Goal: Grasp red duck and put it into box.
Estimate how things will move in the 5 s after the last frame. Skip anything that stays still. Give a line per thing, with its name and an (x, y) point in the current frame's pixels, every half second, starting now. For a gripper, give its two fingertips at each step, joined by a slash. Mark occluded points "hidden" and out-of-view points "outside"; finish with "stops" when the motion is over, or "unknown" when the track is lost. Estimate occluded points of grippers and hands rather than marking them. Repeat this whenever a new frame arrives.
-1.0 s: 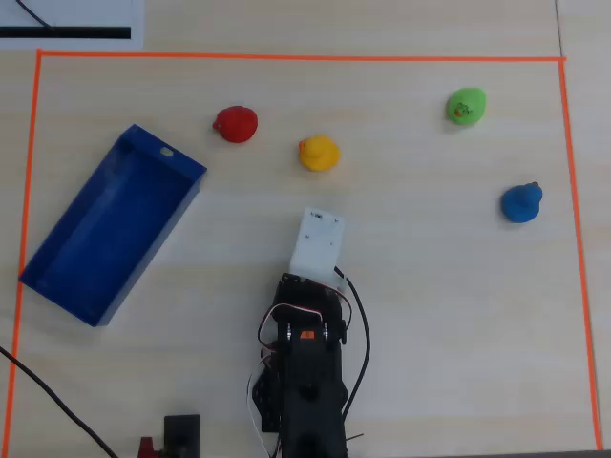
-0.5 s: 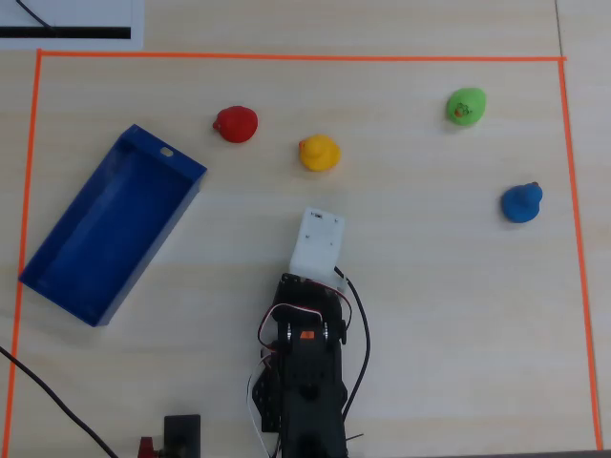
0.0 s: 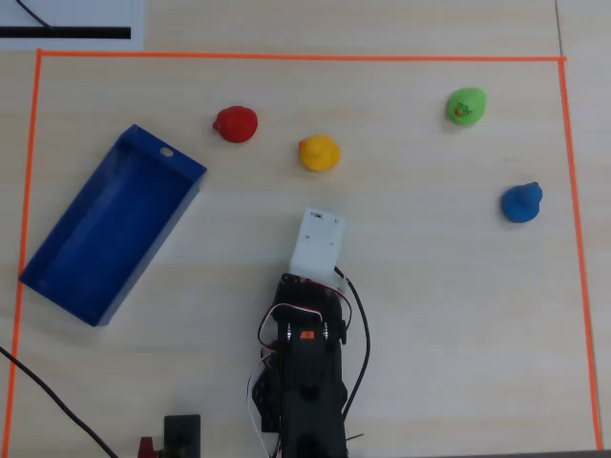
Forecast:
black robot gripper: (307, 282)/(313, 284) (307, 282)/(313, 284) (304, 277)/(313, 281) (288, 249)/(314, 261) (272, 220)/(315, 242) (233, 142)/(292, 164) (190, 125)/(251, 139) (191, 122)/(252, 136) (193, 120)/(253, 132) (194, 117)/(254, 128) (216, 119)/(254, 126)

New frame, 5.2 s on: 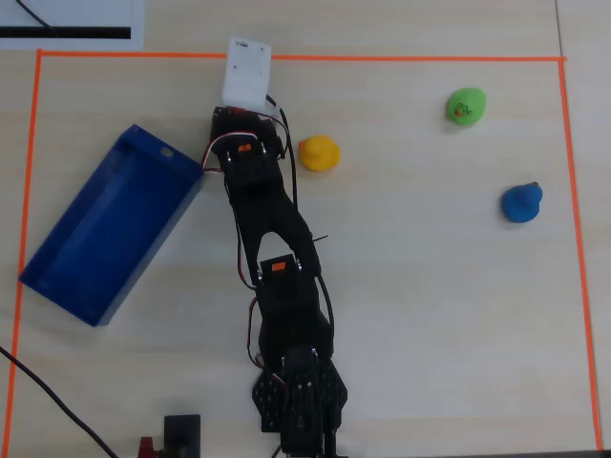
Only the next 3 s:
red duck: (241, 123) hidden hidden hidden (67, 273) (64, 260) (64, 260)
black robot gripper: (224, 119)/(254, 126) (229, 128)/(256, 143) (166, 173)/(195, 193) (103, 217)/(135, 243) (135, 216)/(159, 234) (262, 200)/(272, 204) (295, 240)/(305, 244)

